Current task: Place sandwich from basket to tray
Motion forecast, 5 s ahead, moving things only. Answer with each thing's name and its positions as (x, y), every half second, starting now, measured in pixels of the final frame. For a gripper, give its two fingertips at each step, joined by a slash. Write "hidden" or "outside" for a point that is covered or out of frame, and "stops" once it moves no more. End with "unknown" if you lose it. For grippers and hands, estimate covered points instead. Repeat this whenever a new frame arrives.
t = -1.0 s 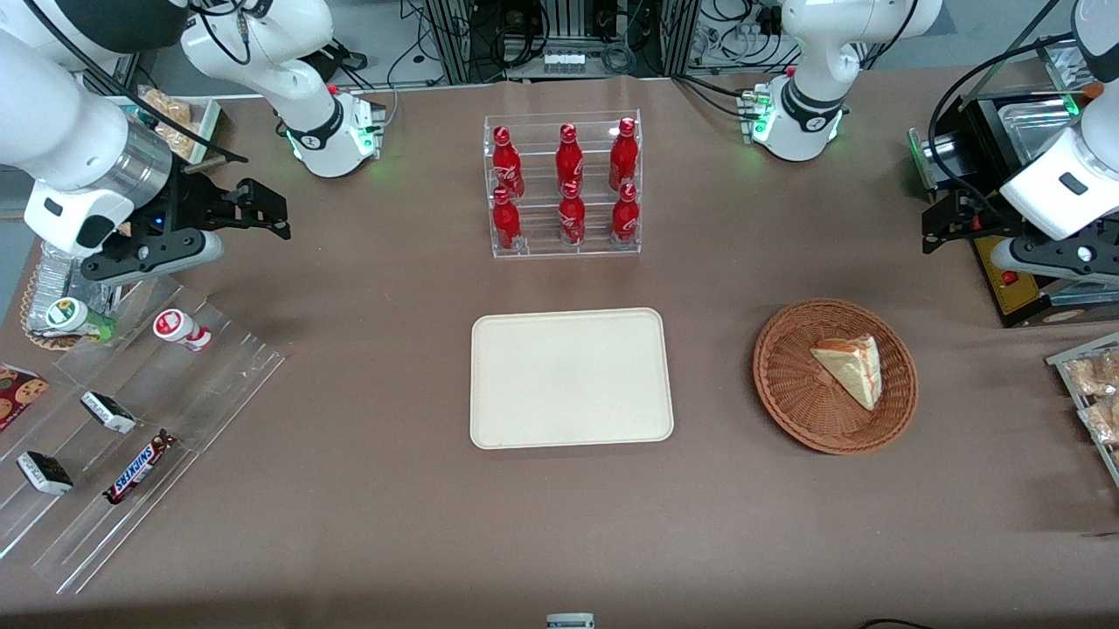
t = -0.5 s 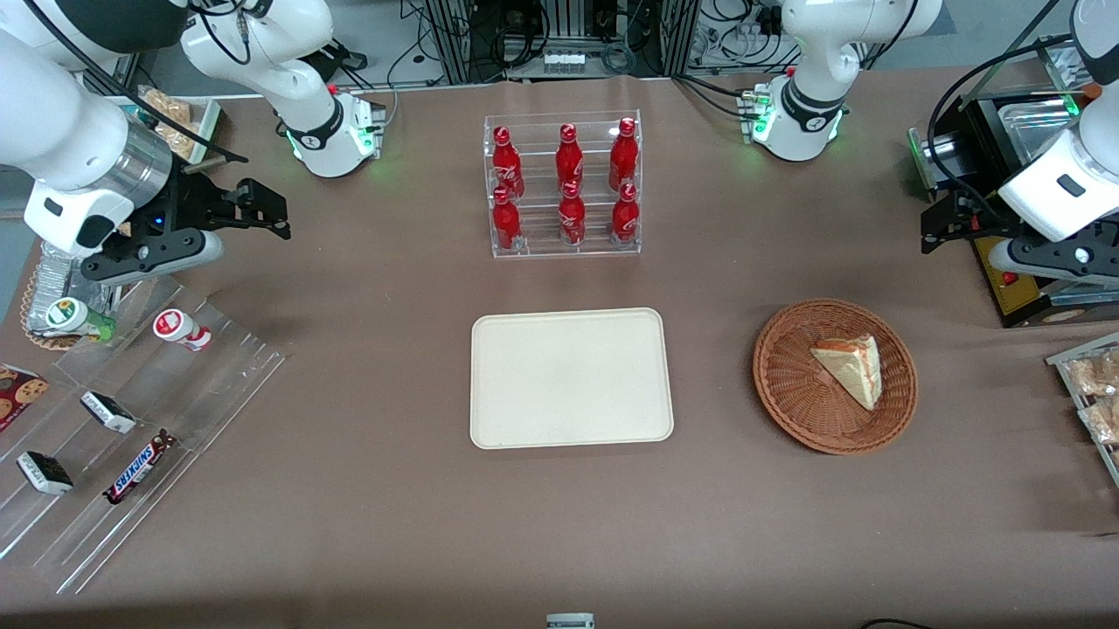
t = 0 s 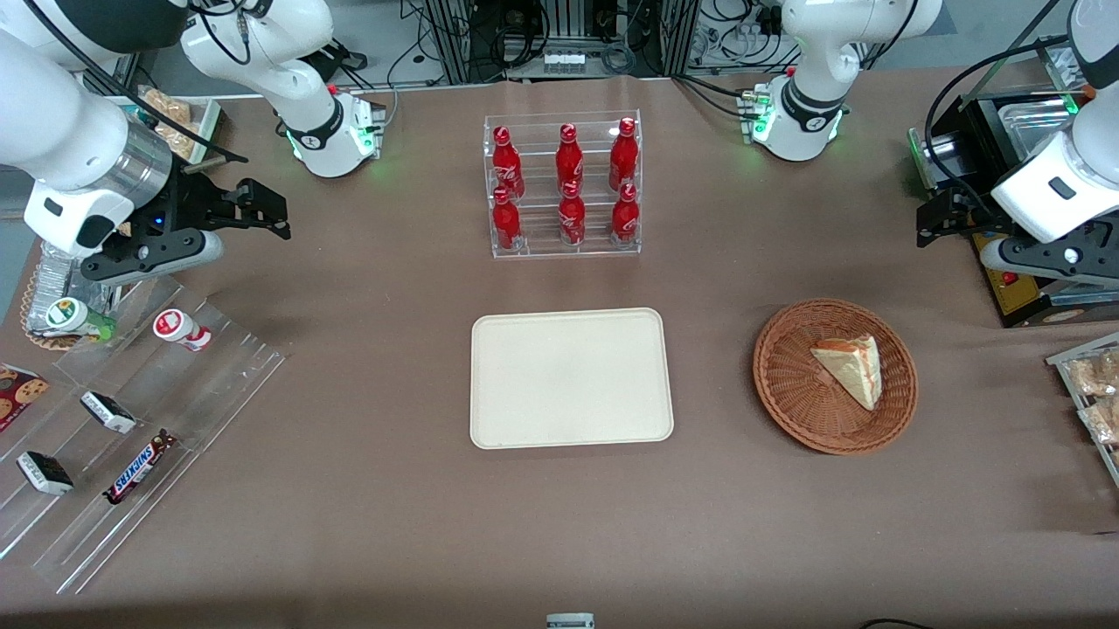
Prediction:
triangular sandwich: (851, 369) (851, 369) (851, 369) (851, 369) (851, 369) (847, 370) (732, 376) (616, 376) (575, 376) stops
gripper: (922, 242)/(996, 252) (898, 254)/(966, 264) (855, 300)/(911, 304) (841, 333)/(882, 309) (851, 360)/(877, 329) (853, 360)/(861, 349) (738, 362)/(746, 357) (602, 353)/(610, 349) (572, 353)/(579, 352) (555, 359)/(585, 351) (596, 353)/(649, 333)

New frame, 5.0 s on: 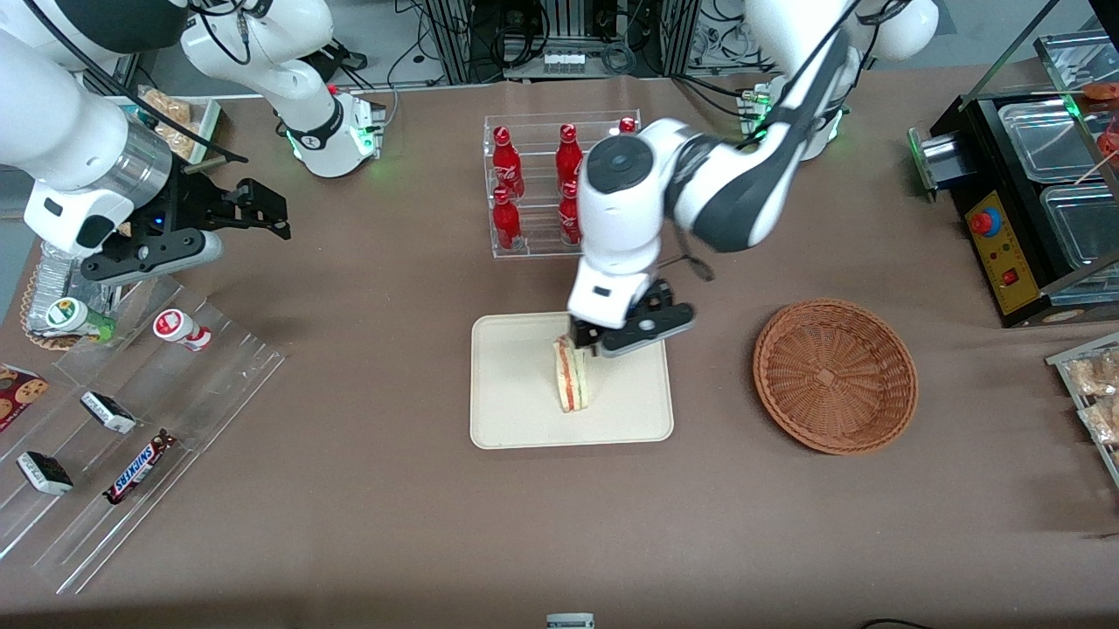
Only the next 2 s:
gripper: (596, 353)/(649, 333) (715, 384)/(766, 354) (842, 347)/(902, 323) (915, 268)/(984, 258) (960, 245)/(1030, 239)

